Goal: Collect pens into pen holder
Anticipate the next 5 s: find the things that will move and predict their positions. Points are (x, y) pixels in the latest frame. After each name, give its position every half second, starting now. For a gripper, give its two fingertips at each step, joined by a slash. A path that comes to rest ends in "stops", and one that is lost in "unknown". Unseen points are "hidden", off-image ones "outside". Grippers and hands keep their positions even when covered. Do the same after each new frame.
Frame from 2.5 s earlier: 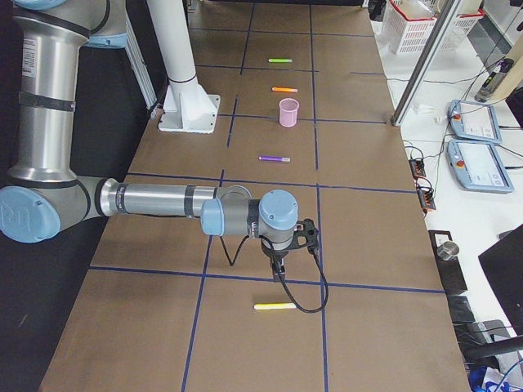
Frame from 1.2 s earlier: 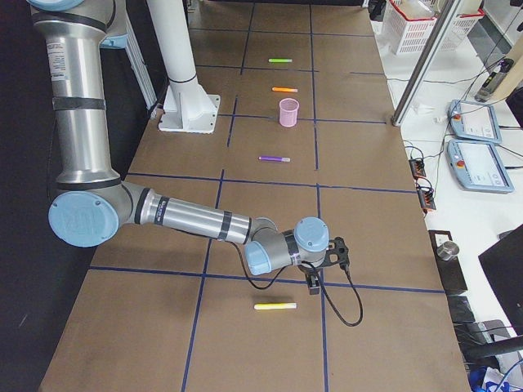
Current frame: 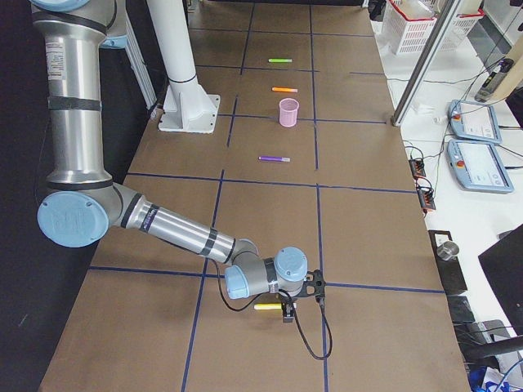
yellow pen: (275, 306) (276, 305) (277, 304) (278, 303) (294, 274) (310, 246) (324, 192) (330, 145) (324, 118) (312, 100) (298, 97)
robot's left gripper: outside outside outside outside outside outside outside (295, 6)/(290, 12) (294, 13)/(290, 19) stops
robot's right gripper: (285, 290)/(286, 314) (283, 295)/(284, 314) (282, 300)/(282, 312) (285, 300)/(285, 305) (296, 279)/(297, 284) (315, 242)/(317, 247) (331, 188)/(333, 192) (338, 138)/(339, 142) (333, 108)/(334, 111) (316, 97)/(316, 100) (300, 94)/(300, 97)

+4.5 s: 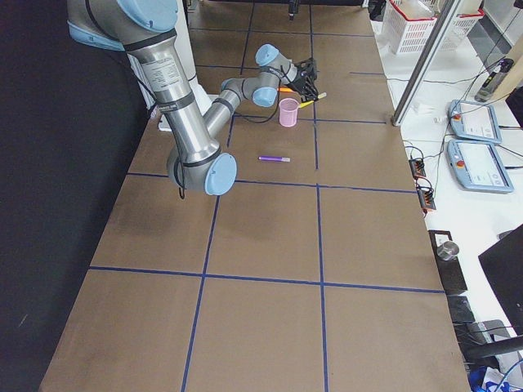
yellow pen: (312, 100) (298, 97) hidden hidden hidden hidden hidden hidden hidden hidden hidden
robot's left gripper: (296, 14)/(291, 20) (297, 14)/(292, 20) (297, 14)/(292, 20) (297, 15)/(292, 21) (293, 22)/(291, 29) (287, 39)/(287, 47) (285, 50)/(286, 58) (283, 56)/(284, 63) (283, 58)/(284, 64) stops
robot's right gripper: (316, 97)/(316, 100) (300, 94)/(300, 97) (295, 96)/(295, 99) (295, 94)/(295, 105) (298, 96)/(299, 111) (309, 107)/(310, 122) (315, 126)/(321, 142) (316, 131)/(321, 148) stops

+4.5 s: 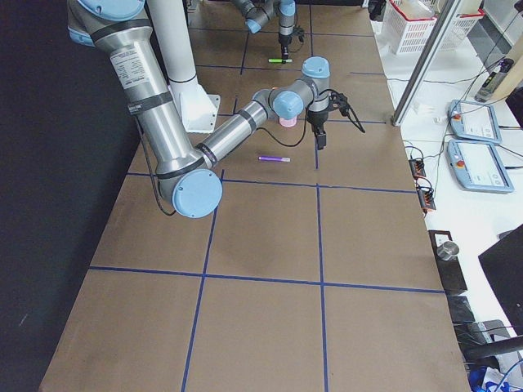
green pen: (280, 60) (284, 59) (289, 58) (294, 61) (300, 68) (304, 72) hidden hidden hidden hidden hidden
robot's left gripper: (283, 59)/(283, 63) (283, 60)/(283, 62) (288, 58)/(289, 60) (306, 56)/(306, 58) (311, 63)/(311, 64) (308, 76)/(308, 77) (304, 90)/(304, 92) (300, 92)/(300, 97) (291, 86)/(289, 94) (291, 79)/(287, 89) (292, 74)/(288, 83)
robot's right gripper: (315, 132)/(320, 149) (314, 133)/(320, 149) (314, 133)/(320, 150) (313, 137)/(319, 154) (312, 139)/(318, 156) (312, 140)/(318, 157) (312, 140)/(318, 157) (312, 140)/(317, 158) (310, 138)/(314, 156) (295, 137)/(295, 153) (281, 147)/(280, 159)

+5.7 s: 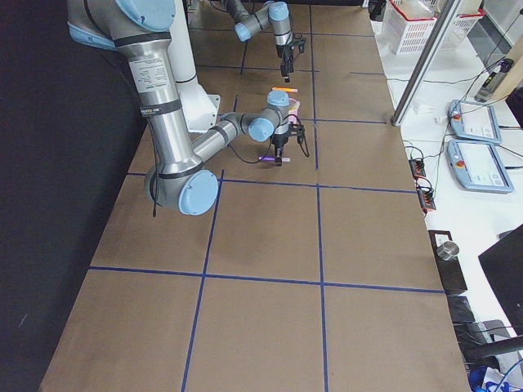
purple pen: (275, 158) (277, 155) (279, 151) (291, 131) (303, 107) (306, 94) (302, 94) (293, 100) hidden hidden hidden
robot's left gripper: (291, 73)/(288, 83) (291, 73)/(288, 82) (291, 72)/(287, 82) (291, 73)/(287, 82) (291, 73)/(287, 83) (292, 72)/(288, 82) (293, 71)/(289, 81) (294, 71)/(289, 81) (294, 72)/(290, 82) (294, 77)/(291, 87) (294, 84)/(292, 91)
robot's right gripper: (280, 157)/(279, 165) (279, 159)/(278, 164) (281, 155)/(281, 158) (295, 130)/(295, 133) (311, 103)/(310, 106) (313, 88)/(313, 91) (303, 91)/(303, 94) (297, 97)/(297, 100) (299, 94)/(296, 105) (305, 98)/(303, 111) (309, 102)/(308, 116)

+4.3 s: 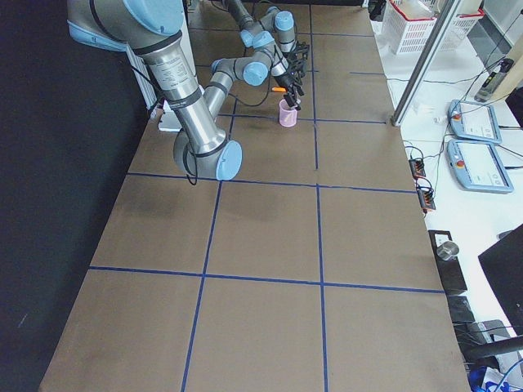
orange pen: (284, 90) (284, 90) (284, 90) (284, 90) (290, 85) (295, 80) hidden hidden (299, 83) (297, 92) (294, 99)
robot's left gripper: (293, 75)/(290, 85) (294, 81)/(292, 89) (293, 86)/(292, 92) (291, 88)/(290, 93) (289, 90)/(289, 92) (293, 86)/(292, 88) (308, 69)/(309, 70) (308, 68)/(309, 69) (304, 78)/(306, 79) (302, 86)/(304, 87) (299, 90)/(300, 91)
robot's right gripper: (302, 96)/(299, 110) (309, 101)/(307, 115) (309, 102)/(308, 116) (309, 102)/(307, 116) (308, 101)/(307, 116) (308, 101)/(307, 116) (308, 102)/(307, 117) stops

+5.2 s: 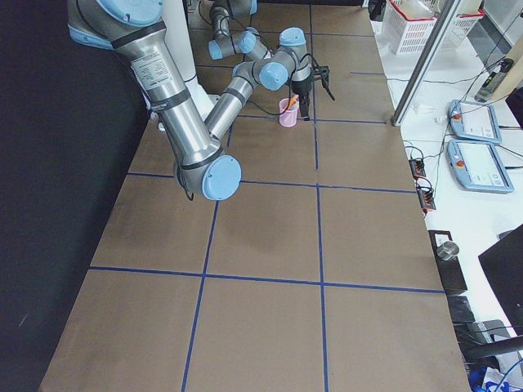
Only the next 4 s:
robot's left gripper: (297, 89)/(299, 92) (289, 83)/(290, 92) (292, 72)/(291, 83) (304, 46)/(299, 56) (309, 17)/(302, 25) outside/(297, 4) outside outside outside
robot's right gripper: (307, 105)/(307, 120) (307, 106)/(307, 122) (305, 116)/(307, 132) (306, 140)/(313, 157) (302, 173)/(312, 193) (284, 209)/(293, 233) (259, 237)/(262, 266) (257, 242)/(259, 271) (258, 242)/(259, 271)

